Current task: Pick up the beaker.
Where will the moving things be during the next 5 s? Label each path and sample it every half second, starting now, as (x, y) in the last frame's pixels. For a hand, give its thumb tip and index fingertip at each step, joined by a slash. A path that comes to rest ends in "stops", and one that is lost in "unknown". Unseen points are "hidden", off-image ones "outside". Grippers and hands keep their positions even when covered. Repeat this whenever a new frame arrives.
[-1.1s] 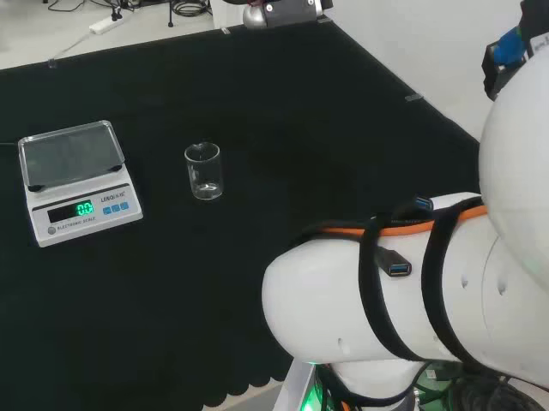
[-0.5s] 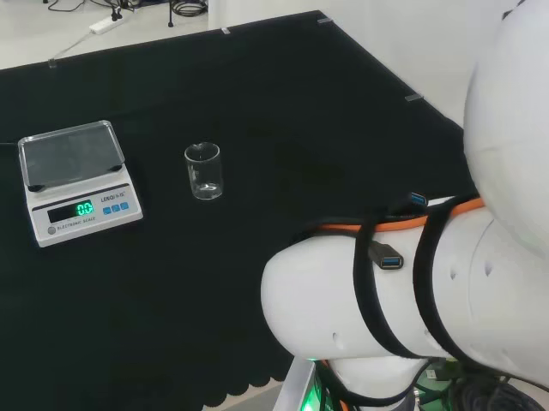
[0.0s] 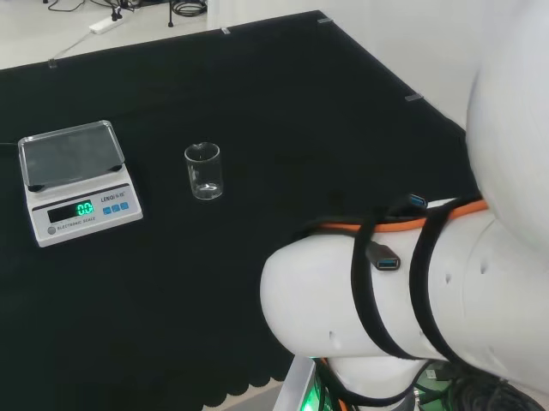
robot hand: outside outside outside (216, 107)/(277, 96) (187, 125)/(244, 112) (167, 133)/(221, 120) (167, 144)/(219, 130) (178, 160)/(226, 147) (179, 177)/(227, 161) (178, 186)/(224, 171) (181, 191)/(220, 176)

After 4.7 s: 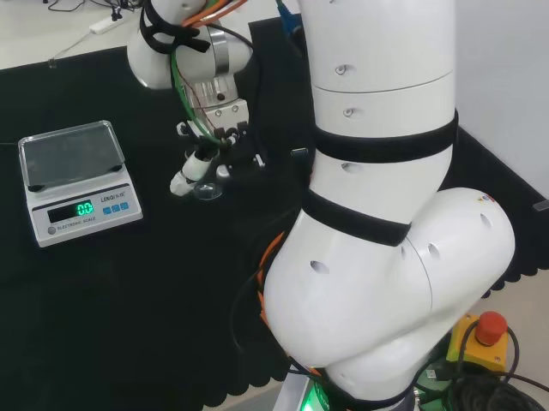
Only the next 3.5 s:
clear glass beaker: (204, 171) (204, 171) (204, 171) (204, 171) (204, 168) (205, 159) (202, 144) (199, 133)
robot hand: (178, 188)/(222, 173) (183, 192)/(219, 177) (194, 190)/(217, 179) (198, 186)/(216, 181) (199, 185)/(216, 182) (199, 176)/(216, 175) (196, 161)/(214, 159) (193, 149)/(212, 146)

